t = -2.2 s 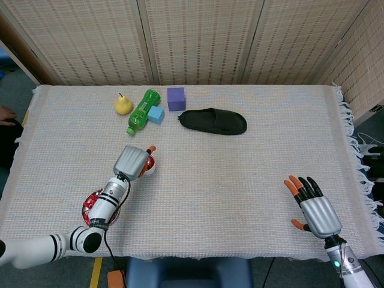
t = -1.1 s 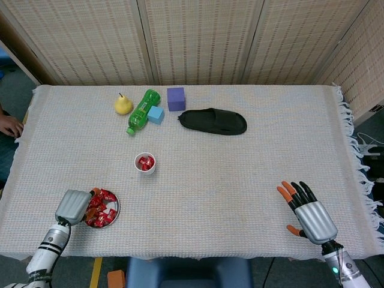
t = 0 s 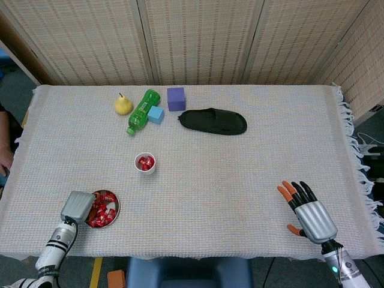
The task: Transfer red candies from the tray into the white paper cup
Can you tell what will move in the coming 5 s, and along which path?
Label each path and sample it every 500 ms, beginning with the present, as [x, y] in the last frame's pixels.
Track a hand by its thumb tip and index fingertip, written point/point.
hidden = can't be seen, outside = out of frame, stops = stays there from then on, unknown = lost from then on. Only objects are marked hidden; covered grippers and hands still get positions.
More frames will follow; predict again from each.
red wrapped candy: [96, 203] [97, 203] [106, 187] [131, 167] [143, 158] hidden [143, 160] stops
left robot hand: [94, 211]/[99, 195] [96, 209]/[100, 195] [106, 192]/[109, 178] [131, 172]/[133, 158] [143, 164]/[146, 150] [147, 164]/[154, 147] [139, 193]/[147, 174] [116, 220]/[124, 200] [111, 222]/[120, 203] [112, 219]/[118, 204] [112, 218]/[117, 205]

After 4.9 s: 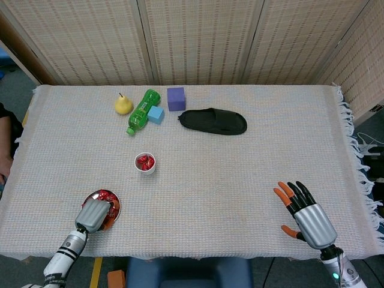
red wrapped candy: [112, 213] [109, 212] [112, 201] [130, 175] [148, 163] stops
left robot hand: [113, 218]/[118, 205] [110, 218]/[113, 206] [114, 206]/[117, 194] [133, 179]/[136, 167] [147, 166]/[152, 154] [144, 171]/[153, 152] [123, 199]/[131, 177] [103, 215]/[109, 196] [98, 223]/[106, 206] [99, 220]/[104, 208] [97, 217]/[101, 207]
right robot hand: [282, 227]/[274, 189] [282, 227]/[274, 190] [283, 225]/[276, 187] [286, 220]/[279, 182] [288, 217]/[283, 179] [289, 217]/[284, 179] [286, 222]/[279, 183] [284, 225]/[275, 188] stops

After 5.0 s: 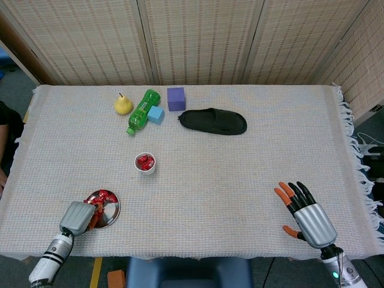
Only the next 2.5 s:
red wrapped candy: [97, 214] [93, 212] [96, 205] [115, 185] [143, 164] [151, 161]
left robot hand: [97, 217]/[101, 207] [94, 214]/[97, 206] [96, 207]/[100, 199] [117, 185]/[121, 177] [144, 165]/[149, 157] [151, 161]/[155, 152]
right robot hand: [284, 227]/[275, 189] [284, 227]/[275, 190] [284, 226]/[275, 188] [286, 222]/[279, 183] [290, 215]/[286, 177] [293, 214]/[289, 175]

